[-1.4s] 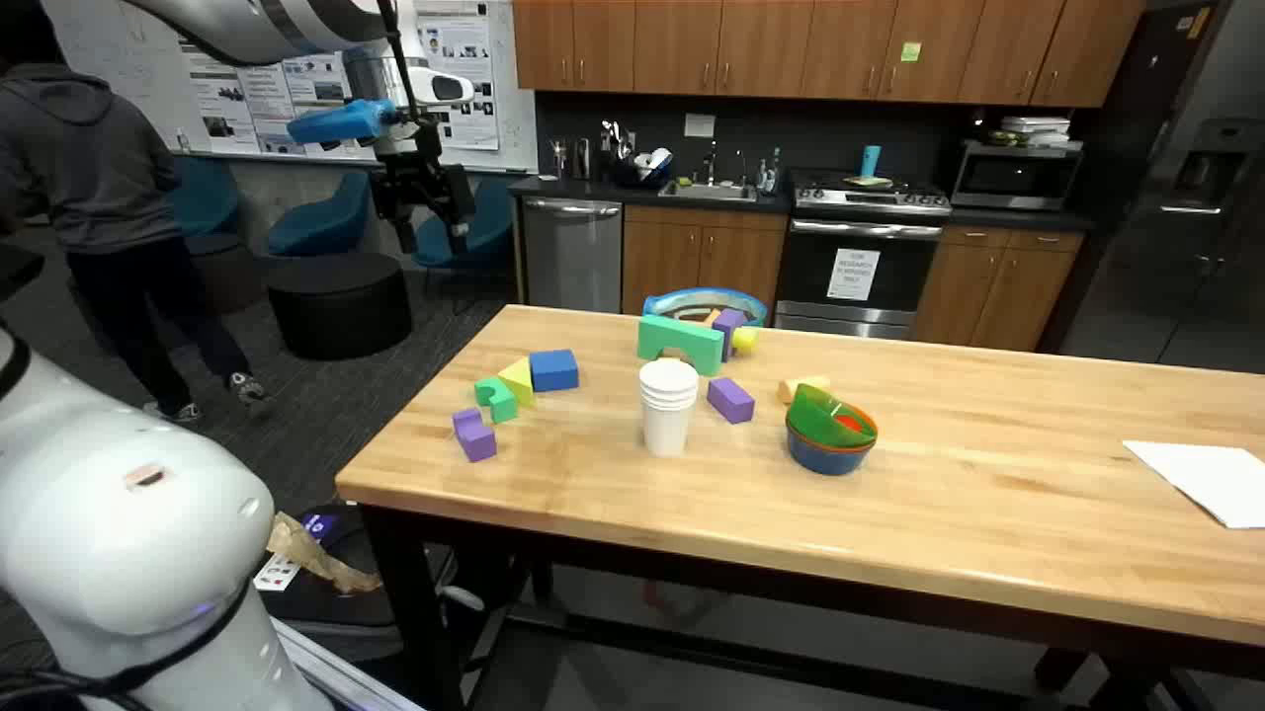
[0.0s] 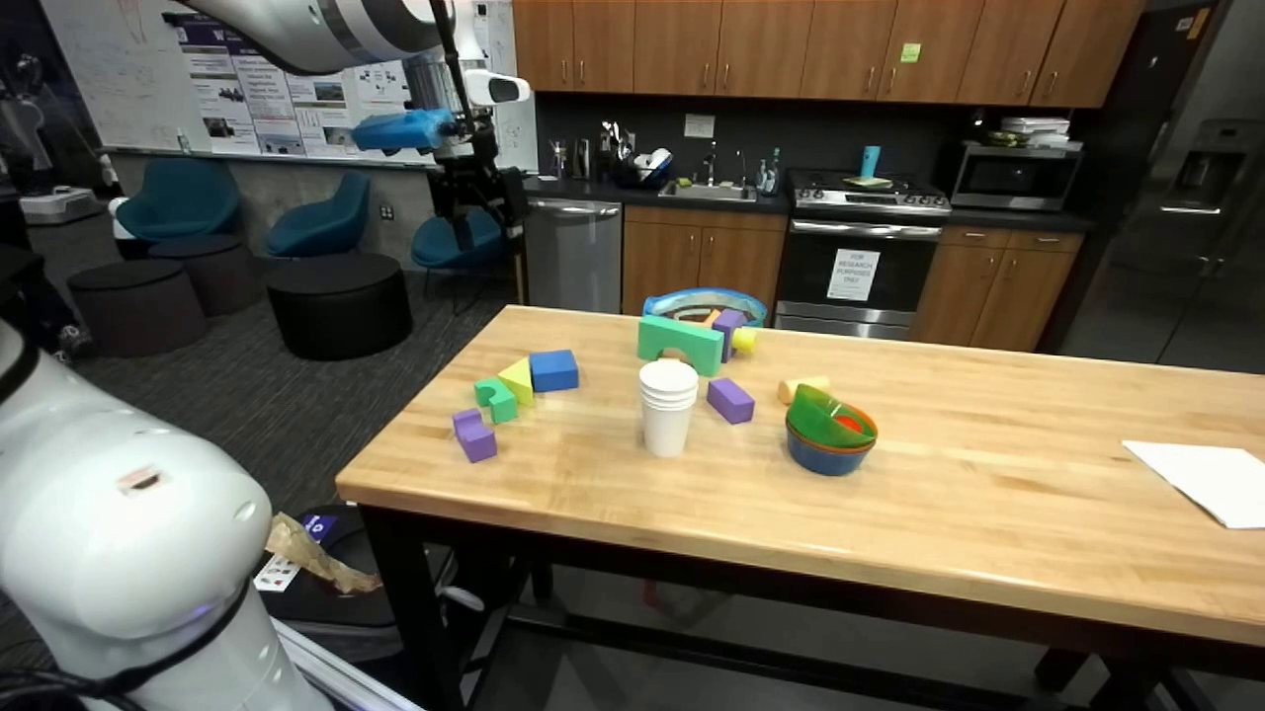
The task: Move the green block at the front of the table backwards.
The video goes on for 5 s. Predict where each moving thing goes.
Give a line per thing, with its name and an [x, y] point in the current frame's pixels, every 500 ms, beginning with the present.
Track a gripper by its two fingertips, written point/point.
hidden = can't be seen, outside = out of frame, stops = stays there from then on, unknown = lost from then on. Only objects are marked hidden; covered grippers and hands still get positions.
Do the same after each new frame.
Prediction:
gripper: [515, 258]/[470, 252] [541, 257]/[497, 248] [541, 257]/[497, 248] [532, 266]/[489, 256] [523, 293]/[483, 278] [516, 331]/[479, 313] [515, 361]/[479, 340] [518, 377]/[483, 356] [518, 375]/[482, 355] [521, 379]/[485, 359] [511, 393]/[477, 372]

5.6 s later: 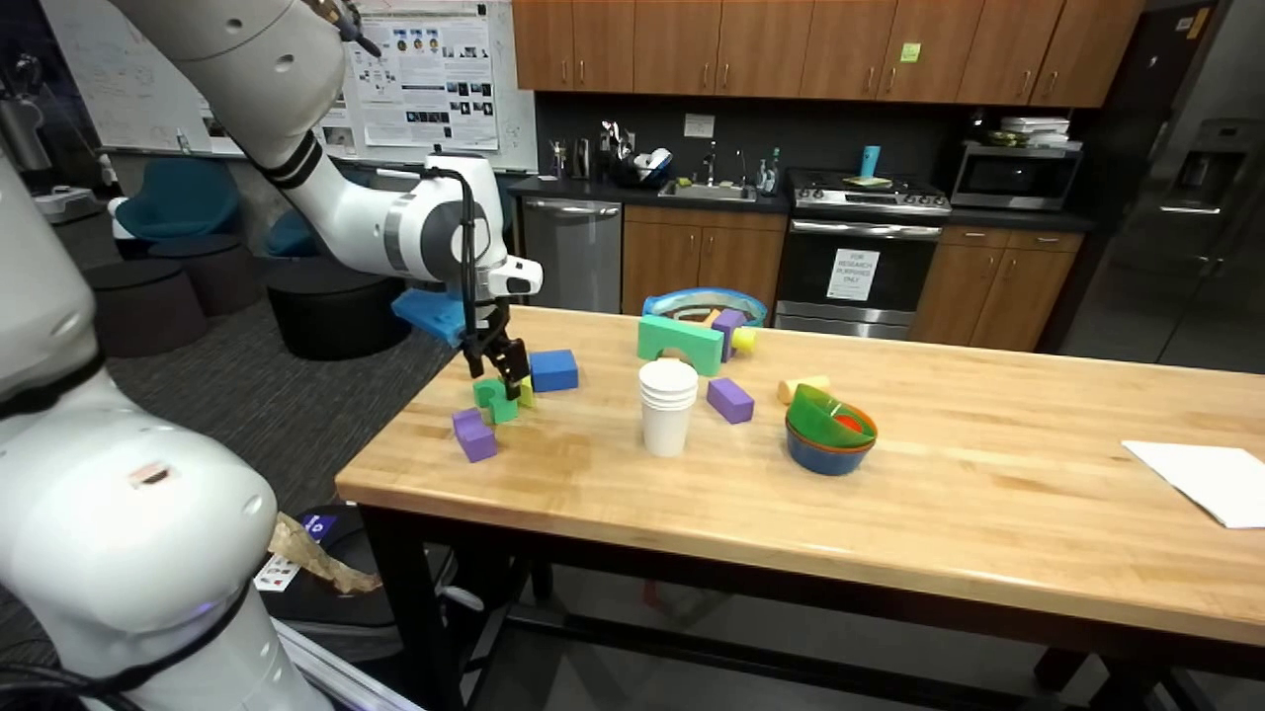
small green notched block: [496, 399] [496, 397] [496, 396] [500, 380] [526, 339] [592, 307] [623, 289] [634, 286] [643, 288] [653, 293] [666, 309]
gripper: [512, 397]/[479, 377] [510, 407]/[477, 387] [505, 414]/[478, 397] [500, 393]/[475, 379] [528, 348]/[502, 337] [606, 315]/[576, 305] [638, 294]/[605, 288] [641, 289]/[610, 284] [651, 296]/[622, 291] [664, 296]/[634, 291] [671, 292]/[629, 284]

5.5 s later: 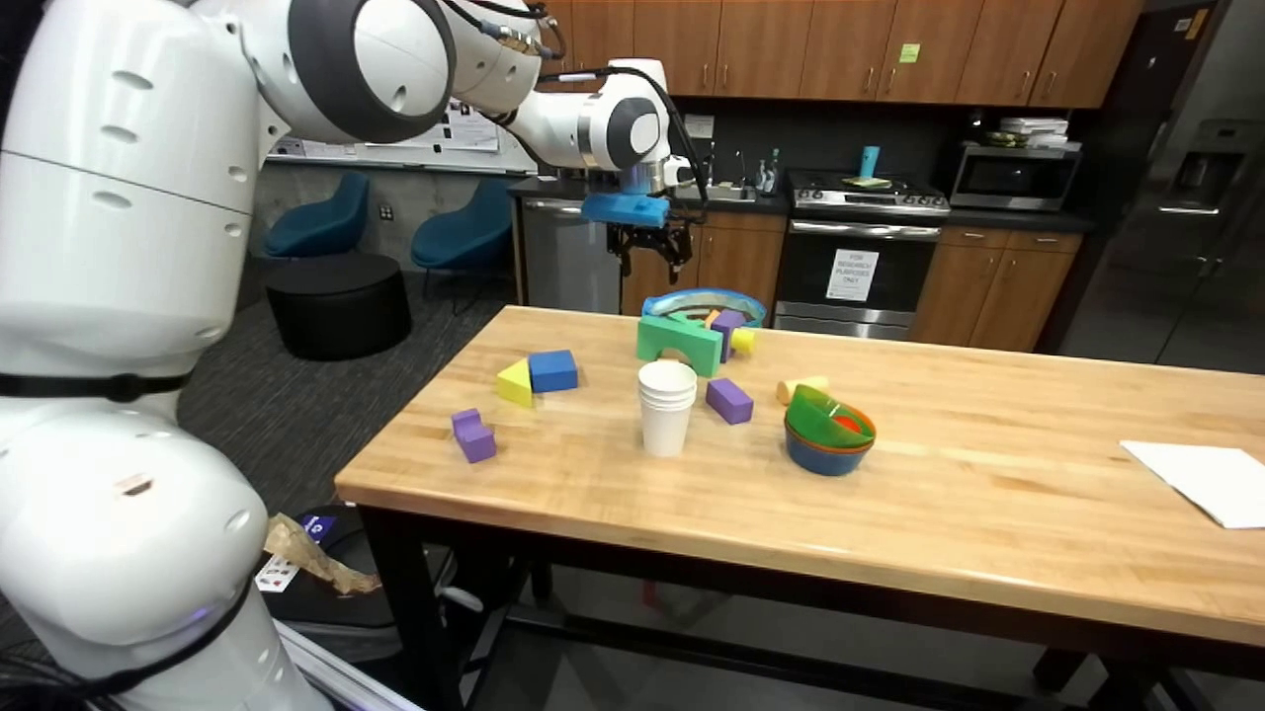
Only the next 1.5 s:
gripper: [671, 282]/[628, 275] [654, 256]/[609, 248] [632, 247]/[583, 240] [605, 266]/[554, 256]

